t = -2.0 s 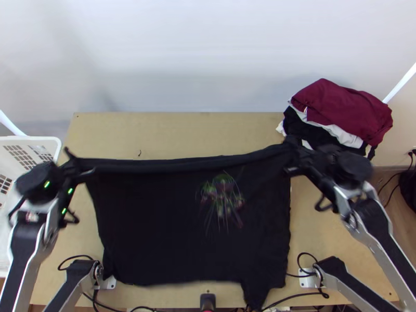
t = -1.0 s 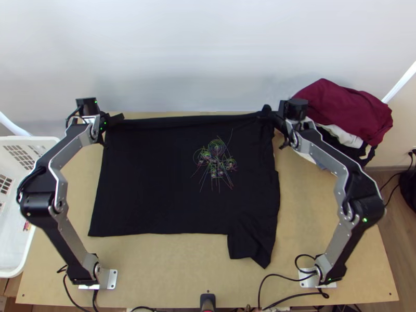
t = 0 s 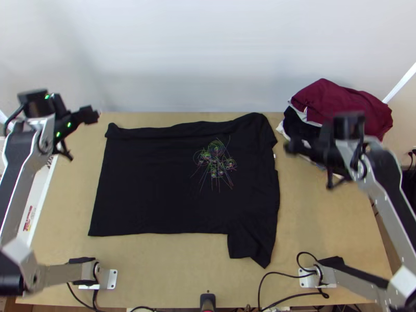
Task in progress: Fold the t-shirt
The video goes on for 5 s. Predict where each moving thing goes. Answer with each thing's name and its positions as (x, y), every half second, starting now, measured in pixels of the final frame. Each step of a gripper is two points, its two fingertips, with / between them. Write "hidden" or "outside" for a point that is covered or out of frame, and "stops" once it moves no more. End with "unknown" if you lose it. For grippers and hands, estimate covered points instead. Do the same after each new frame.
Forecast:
black t-shirt: (190, 182) (190, 182) (190, 182) (190, 182) (190, 182) (190, 182) (190, 182) (190, 182) (191, 175) (193, 163) (191, 133)
robot's left gripper: (84, 112)/(84, 112) (78, 138)/(78, 138) (75, 145)/(75, 145) (76, 150)/(76, 150) (82, 183)/(82, 183) (95, 218)/(95, 218) (92, 229)/(92, 229) (96, 232)/(96, 232) (94, 225)/(94, 225) (88, 176)/(88, 176) (72, 119)/(72, 119)
robot's right gripper: (295, 151)/(295, 151) (286, 213)/(286, 213) (278, 227)/(278, 227) (270, 225)/(270, 225) (271, 225)/(271, 225) (272, 224)/(272, 224) (272, 224)/(272, 224) (260, 223)/(282, 223) (265, 219)/(281, 219) (274, 194)/(280, 194) (275, 129)/(300, 129)

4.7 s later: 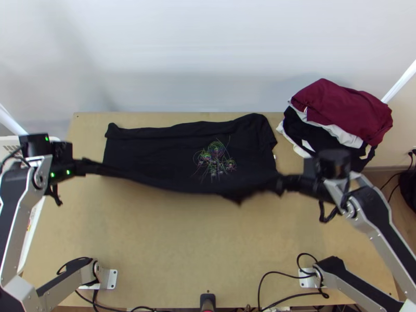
black t-shirt: (194, 159) (188, 116) (190, 83) (202, 65) (207, 171) (205, 199) (201, 200) (197, 201) (195, 190) (193, 176) (192, 173)
robot's left gripper: (87, 159)/(87, 159) (55, 84)/(55, 84) (32, 26)/(32, 26) outside outside (21, 138)/(21, 138) (90, 150)/(90, 150) (105, 134)/(105, 134) (106, 110)/(106, 110) (104, 100)/(104, 100) (107, 108)/(107, 108)
robot's right gripper: (268, 172)/(291, 171) (284, 88)/(310, 90) outside outside outside (351, 130)/(382, 128) (293, 141)/(300, 141) (273, 122)/(295, 126) (268, 102)/(289, 106) (276, 95)/(276, 95) (266, 97)/(281, 102)

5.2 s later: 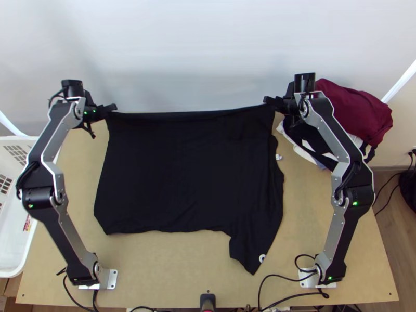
black t-shirt: (192, 175) (192, 179) (193, 183) stops
robot's left gripper: (106, 112)/(106, 112) (96, 121)/(96, 121) (105, 146)/(105, 146) (101, 154)/(101, 154) (87, 160)/(87, 160) (88, 161)/(88, 161) (88, 164)/(88, 164) (93, 180)/(93, 180) (96, 218)/(96, 218) (106, 232)/(106, 232) (110, 227)/(110, 227)
robot's right gripper: (263, 100)/(283, 107) (273, 122)/(278, 123) (267, 136)/(287, 142) (280, 154)/(280, 154) (287, 207)/(287, 207) (281, 230)/(281, 230) (274, 230)/(274, 230) (270, 233)/(270, 233) stops

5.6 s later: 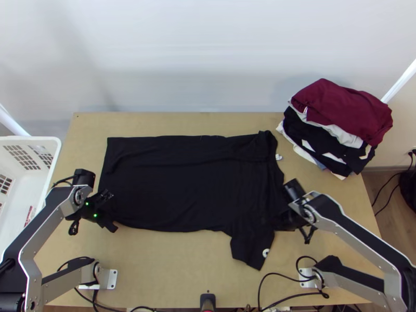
black t-shirt: (195, 185) (196, 184) (196, 179) (195, 169) (194, 160) (194, 155) (194, 155) (194, 155) (194, 155) (195, 155) (182, 158)
robot's left gripper: (113, 219)/(113, 219) (110, 216)/(110, 216) (107, 204)/(107, 204) (106, 177)/(106, 177) (112, 156)/(112, 156) (116, 138)/(116, 138) (120, 139)/(120, 139) (101, 155)/(101, 155) (108, 158)/(108, 158) (126, 152)/(126, 152) (125, 162)/(125, 162)
robot's right gripper: (272, 226)/(272, 226) (278, 217)/(278, 217) (279, 203)/(279, 203) (278, 178)/(278, 178) (277, 145)/(277, 145) (272, 134)/(272, 134) (273, 111)/(273, 111) (284, 102)/(284, 102) (287, 107)/(287, 107) (291, 106)/(291, 106) (292, 106)/(292, 106)

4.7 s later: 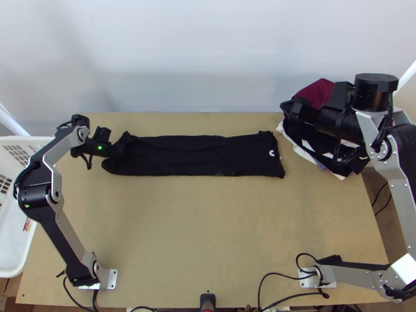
black t-shirt: (195, 155) (173, 159) (158, 160) (179, 157) (192, 157) (194, 156) stops
robot's left gripper: (131, 155)/(131, 155) (104, 166)/(104, 166) (95, 156)/(95, 156) (150, 146)/(150, 146) (184, 146)/(184, 146) (192, 143)/(192, 143) (222, 145)/(222, 145) (197, 122)/(197, 122) (141, 91)/(141, 91) (99, 97)/(99, 97) (82, 101)/(82, 101)
robot's right gripper: (291, 106)/(291, 106) (295, 106)/(295, 106) (298, 111)/(298, 111) (305, 110)/(305, 110) (316, 110)/(316, 110) (314, 115)/(314, 115) (304, 128)/(304, 128) (288, 135)/(288, 135) (257, 149)/(257, 149) (242, 148)/(242, 148) (231, 148)/(231, 148)

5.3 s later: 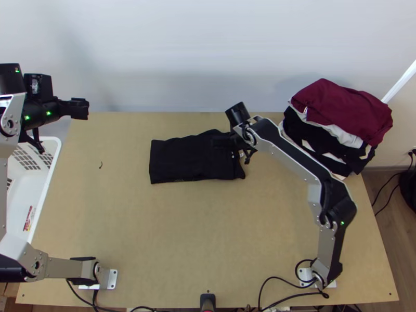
black t-shirt: (196, 158) (196, 158) (196, 158) (196, 158) (197, 156) (205, 144) (228, 116) (280, 69) (325, 44) (331, 53) (326, 63)
robot's left gripper: (78, 101)/(78, 101) (75, 102)/(75, 102) (73, 103)/(73, 103) (66, 104)/(66, 104) (61, 105)/(61, 105) (58, 105)/(58, 105) stops
robot's right gripper: (226, 144)/(226, 144) (229, 148)/(229, 148) (236, 149)/(236, 149) (231, 152)/(231, 152) (208, 154)/(208, 154) (205, 145)/(205, 145) (228, 107)/(228, 107) (290, 36)/(290, 36) (342, 16)/(342, 16) (343, 29)/(343, 29) (343, 49)/(343, 49)

